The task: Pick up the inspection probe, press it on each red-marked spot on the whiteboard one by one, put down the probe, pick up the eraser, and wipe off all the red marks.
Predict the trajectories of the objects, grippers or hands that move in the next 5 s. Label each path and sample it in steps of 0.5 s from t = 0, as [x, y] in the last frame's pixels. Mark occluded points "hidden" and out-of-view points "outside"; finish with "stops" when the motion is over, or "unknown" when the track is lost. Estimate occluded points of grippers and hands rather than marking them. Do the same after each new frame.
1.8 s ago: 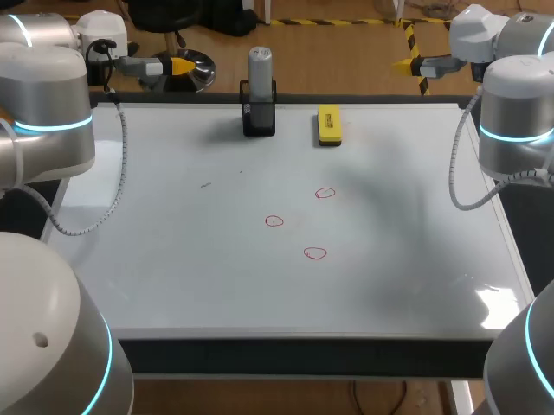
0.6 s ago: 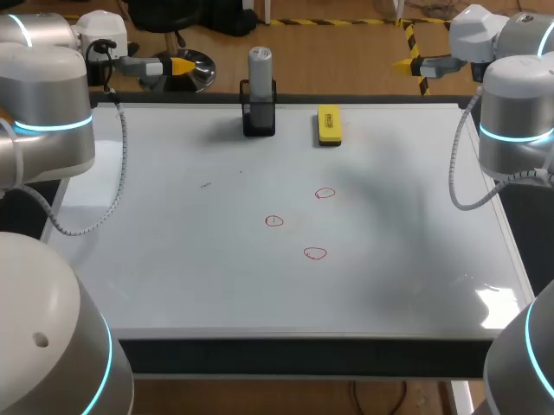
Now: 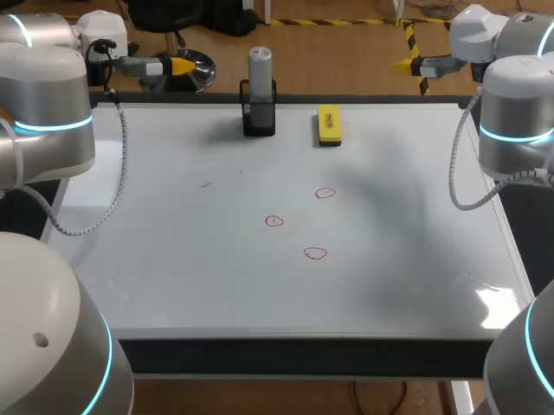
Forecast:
robot's left gripper: [162, 54] [171, 54] [197, 47] [225, 53] [246, 64] [256, 73] [266, 77] [276, 79] stops

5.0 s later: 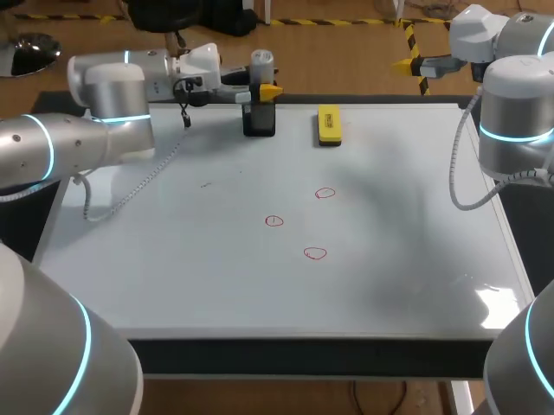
grey cylindrical inspection probe: [262, 90] [262, 87] [259, 69] [256, 48] [249, 25] [233, 34] [222, 61] [203, 88] [183, 106] [173, 111] [171, 112]
robot's left gripper: [273, 79] [273, 74] [271, 57] [267, 30] [262, 10] [246, 17] [237, 45] [217, 71] [192, 91] [181, 96] [179, 95]

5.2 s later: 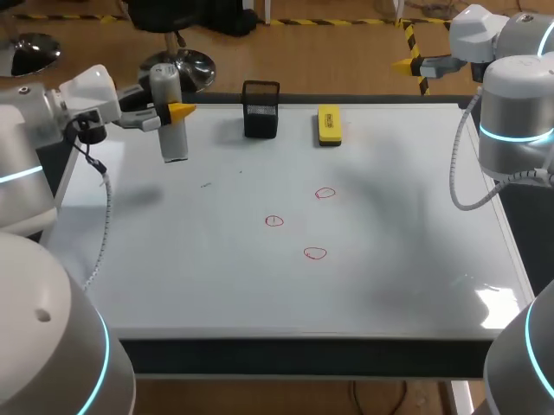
robot's right gripper: [420, 47] [420, 47] [411, 48] [385, 46] [362, 57] [350, 78] [339, 90] [334, 102] [334, 108] [333, 117] [335, 119]

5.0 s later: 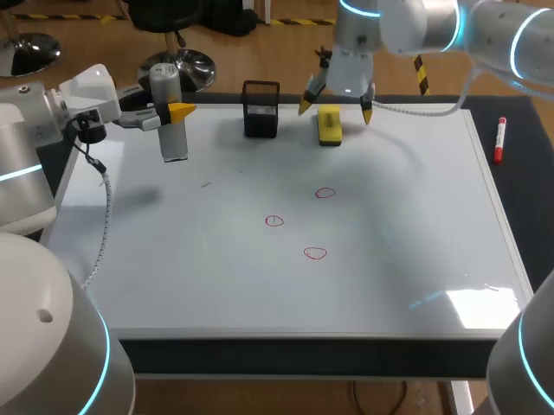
yellow whiteboard eraser: [329, 125] [329, 125] [329, 125] [331, 125] [336, 116] [347, 103] [375, 101] [405, 111] [420, 119] [435, 127] [441, 130]
robot's right gripper: [335, 119] [333, 121] [333, 121] [332, 121] [334, 112] [349, 98] [379, 95] [413, 108] [440, 119] [448, 125] [448, 125]

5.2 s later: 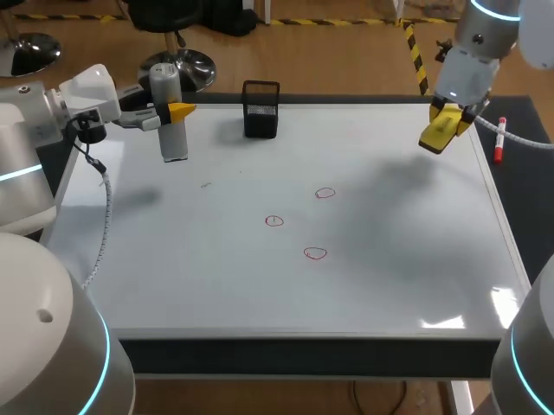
grey cylindrical inspection probe: [170, 112] [178, 118] [209, 133] [240, 149] [261, 164] [266, 175] [269, 182] [269, 185] [269, 183] [254, 164] [217, 137]
robot's left gripper: [179, 95] [189, 100] [213, 118] [254, 133] [275, 147] [278, 160] [281, 167] [281, 170] [282, 169] [270, 151] [229, 120]

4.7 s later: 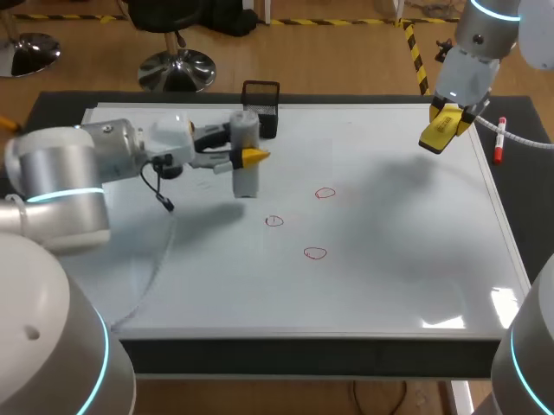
grey cylindrical inspection probe: [245, 154] [199, 126] [181, 123] [173, 122] stops
yellow whiteboard eraser: [441, 130] [441, 130] [441, 130] [441, 130] [441, 130] [430, 133] [399, 141] [361, 152] [325, 172] [290, 195] [265, 211]
robot's left gripper: [258, 139] [210, 110] [185, 103] [181, 105] stops
robot's right gripper: [448, 125] [448, 125] [448, 125] [448, 125] [448, 125] [438, 124] [402, 131] [362, 144] [323, 164] [286, 191] [262, 203]

